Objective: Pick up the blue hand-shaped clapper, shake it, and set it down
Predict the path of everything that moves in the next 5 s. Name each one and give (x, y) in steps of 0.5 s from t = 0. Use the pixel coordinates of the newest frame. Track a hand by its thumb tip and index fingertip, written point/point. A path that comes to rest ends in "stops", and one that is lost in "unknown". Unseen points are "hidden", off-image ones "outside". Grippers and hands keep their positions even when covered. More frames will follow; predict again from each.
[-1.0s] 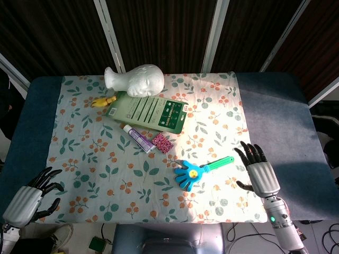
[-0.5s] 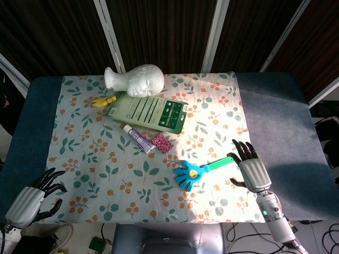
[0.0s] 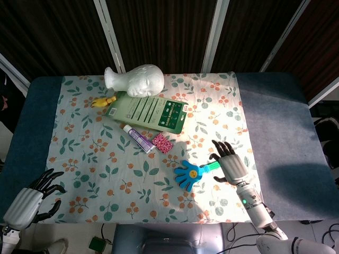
blue hand-shaped clapper with green handle: (202, 171) (201, 170) (199, 169) (199, 166) (200, 163) (204, 159) (205, 159) (207, 163) (226, 153) (229, 153) (221, 159)
right robot hand: (214, 177)/(210, 159) (202, 176)/(200, 162) (200, 172)/(198, 161) (201, 169)/(199, 160) (202, 166)/(201, 159) (205, 162)/(204, 156) (205, 162)/(203, 155) (208, 167)/(206, 159) (227, 161)/(228, 151) (230, 160)/(230, 150) (221, 164)/(219, 156)

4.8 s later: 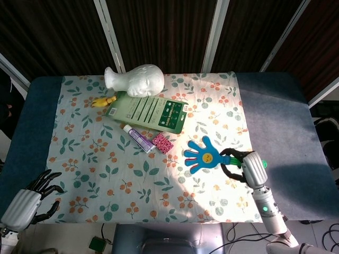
blue hand-shaped clapper with green handle: (221, 159) (220, 161) (227, 152) (221, 156) (219, 162) (224, 155) (222, 154) (212, 157) (205, 160) (205, 163) (206, 164)
right robot hand: (222, 164)/(220, 155) (219, 165)/(217, 157) (226, 159)/(226, 149) (222, 162)/(221, 153) (218, 166)/(216, 158) (223, 161)/(223, 151) (223, 160)/(222, 151) (213, 161)/(211, 153) (206, 163)/(204, 157) (208, 171)/(204, 154) (220, 178)/(216, 146)

